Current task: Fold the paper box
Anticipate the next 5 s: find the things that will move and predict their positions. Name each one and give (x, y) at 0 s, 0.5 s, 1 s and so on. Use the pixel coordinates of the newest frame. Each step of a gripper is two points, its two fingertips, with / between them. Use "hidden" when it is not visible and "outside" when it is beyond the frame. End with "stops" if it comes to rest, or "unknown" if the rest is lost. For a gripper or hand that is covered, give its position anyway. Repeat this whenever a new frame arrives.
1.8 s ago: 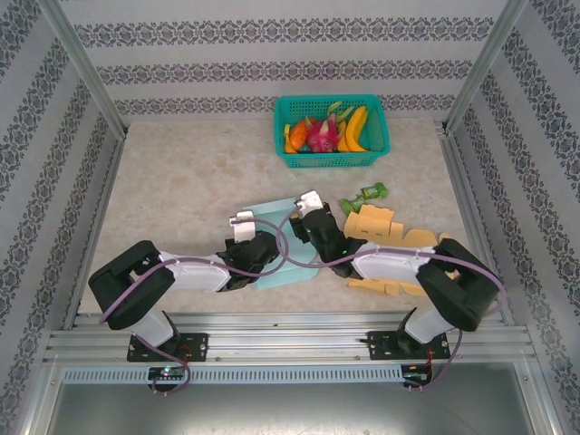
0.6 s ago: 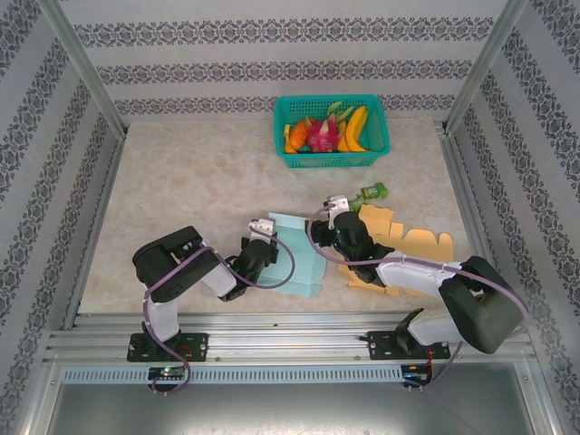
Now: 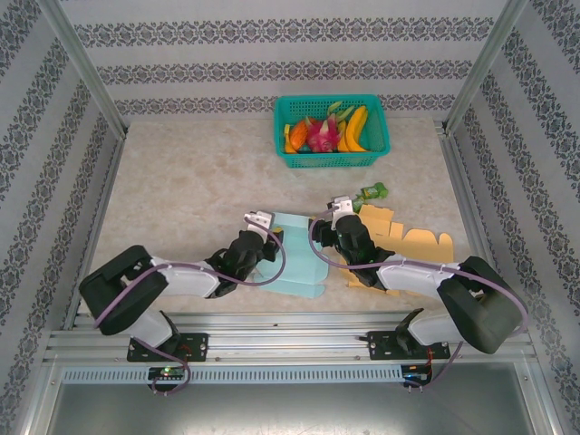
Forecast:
light blue paper box: (294, 254) (293, 255) (292, 255) (294, 254) (295, 254) (295, 250) (295, 246) (278, 214) (237, 204) (245, 231) (262, 243)
robot's left gripper: (268, 225)/(279, 229) (265, 219)/(276, 222) (267, 216)/(276, 217) (242, 244)/(255, 244) (243, 259)/(255, 259) (249, 263)/(260, 263) (267, 263)/(268, 263) (245, 213)/(246, 213) (232, 195)/(232, 196) (265, 213)/(265, 213) (293, 207)/(288, 218)
robot's right gripper: (315, 218)/(333, 215) (314, 219)/(332, 216) (314, 219)/(332, 216) (318, 217)/(337, 214) (320, 216)/(339, 215) (320, 218)/(339, 216) (322, 219)/(341, 217) (351, 198)/(380, 197) (358, 219)/(391, 213) (368, 220)/(401, 216) (378, 220)/(413, 220)

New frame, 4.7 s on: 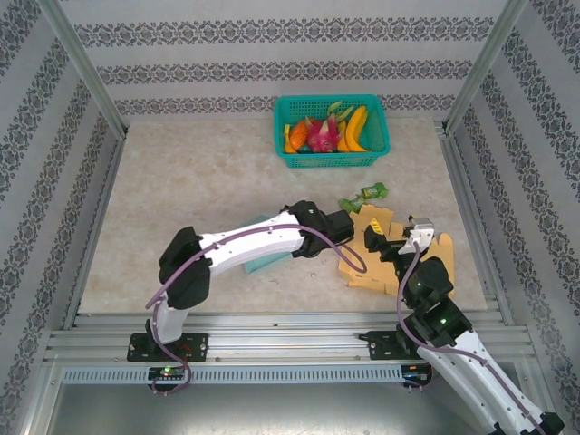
robot's left gripper: (279, 218)/(277, 221) (296, 200)/(292, 212) (216, 205)/(232, 213) (173, 242)/(192, 235) (189, 253)/(203, 248) (193, 256)/(207, 252) (197, 255)/(211, 252) (199, 256)/(212, 252) (195, 248)/(209, 243) (209, 233)/(222, 228) (197, 224)/(212, 218)
robot's right gripper: (374, 219)/(408, 217) (379, 220)/(413, 220) (353, 228)/(383, 222) (327, 207)/(353, 201) (306, 218)/(326, 210) (291, 230)/(306, 218) (284, 233)/(297, 220) (286, 229)/(287, 227) (290, 226)/(290, 225) stops

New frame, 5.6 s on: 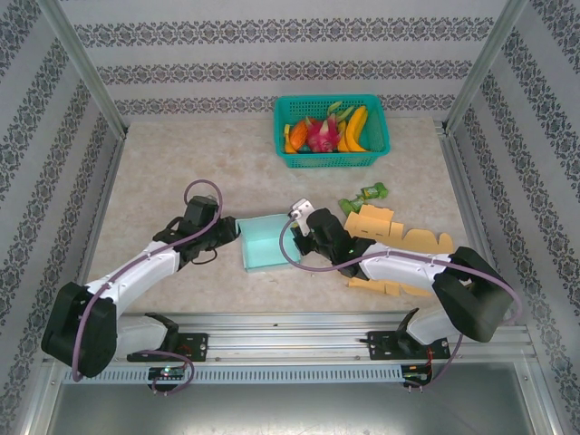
light blue paper box: (268, 241) (268, 248) (266, 255) (260, 258) (256, 263) (252, 265) (249, 265) (249, 264) (252, 264) stops
robot's left gripper: (225, 233)/(236, 228) (228, 241)/(238, 238) (224, 245)/(235, 241) (221, 248)/(231, 245) (217, 256)/(227, 253) (214, 258)/(223, 256) (213, 259)/(221, 257) (211, 260)/(219, 258) (202, 262)/(213, 258) (204, 255)/(215, 250) (218, 259)/(229, 256)
robot's right gripper: (295, 226)/(296, 225) (295, 233)/(297, 232) (293, 243)/(295, 243) (287, 245)/(289, 245) (283, 247)/(285, 247) (278, 252)/(280, 251) (274, 255)/(276, 254) (273, 257)/(276, 256) (279, 258)/(282, 257) stops

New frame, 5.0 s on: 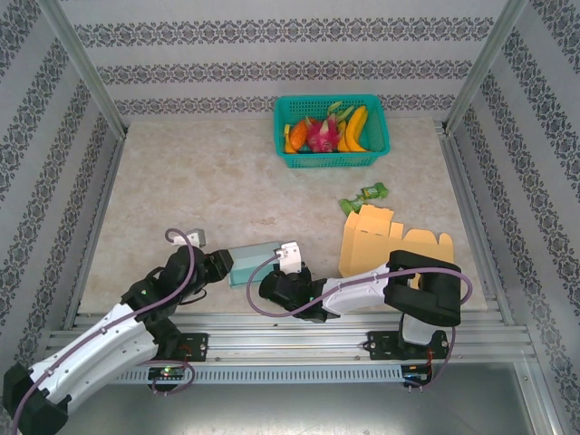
light blue paper box: (256, 264) (256, 262) (256, 262) (256, 262) (256, 265) (264, 263) (281, 258) (287, 258) stops
robot's left gripper: (218, 259)/(229, 256) (217, 263)/(228, 259) (217, 263)/(228, 259) (218, 264)/(230, 260) (218, 266)/(230, 263) (223, 262)/(236, 258) (250, 242)/(261, 241) (254, 237)/(268, 237) (250, 243)/(271, 243) (250, 255)/(278, 254) (251, 254)/(275, 251)
robot's right gripper: (281, 260)/(286, 259) (275, 266)/(292, 262) (276, 280)/(296, 271) (278, 261)/(301, 251) (270, 257)/(291, 246) (274, 255)/(295, 247) (285, 244)/(305, 238) (304, 252)/(325, 246) (307, 257)/(328, 252) (303, 255)/(323, 251) (298, 253)/(317, 249)

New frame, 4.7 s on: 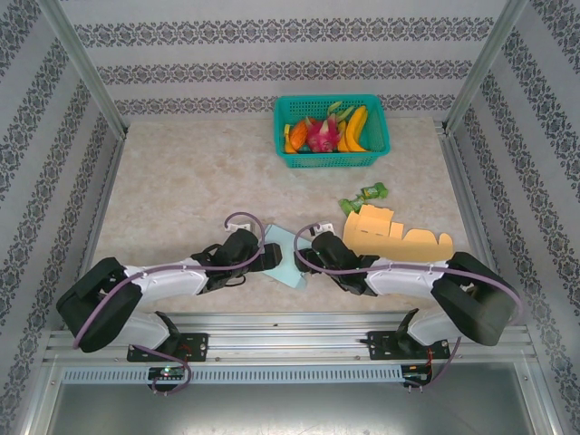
light blue paper box: (287, 256) (286, 256) (285, 256) (286, 255) (285, 253) (281, 251) (282, 249) (284, 247) stops
robot's right gripper: (300, 254)/(320, 250) (298, 253)/(317, 248) (297, 253)/(317, 248) (298, 253)/(318, 248) (297, 248)/(317, 242) (294, 245)/(313, 238) (294, 245)/(313, 237) (296, 243)/(315, 236) (296, 244)/(315, 236) (299, 247)/(318, 239) (302, 245)/(322, 237)

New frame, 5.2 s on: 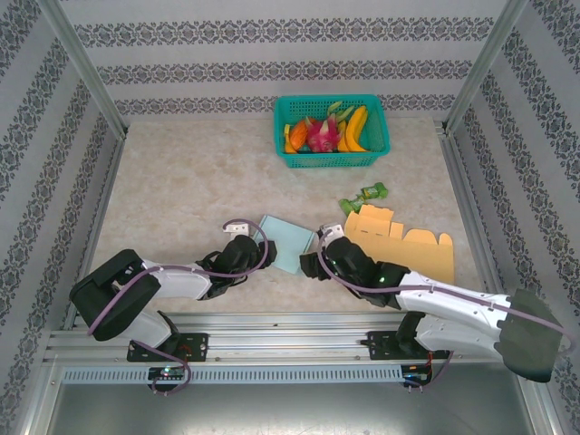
robot's right gripper: (304, 256)/(323, 249) (300, 269)/(315, 267) (291, 275)/(305, 273) (288, 273)/(299, 272) (290, 272)/(300, 271) (292, 272)/(302, 269) (292, 272)/(300, 269) (294, 272)/(302, 268) (296, 266)/(303, 262) (296, 262)/(304, 258) (299, 255)/(309, 251)

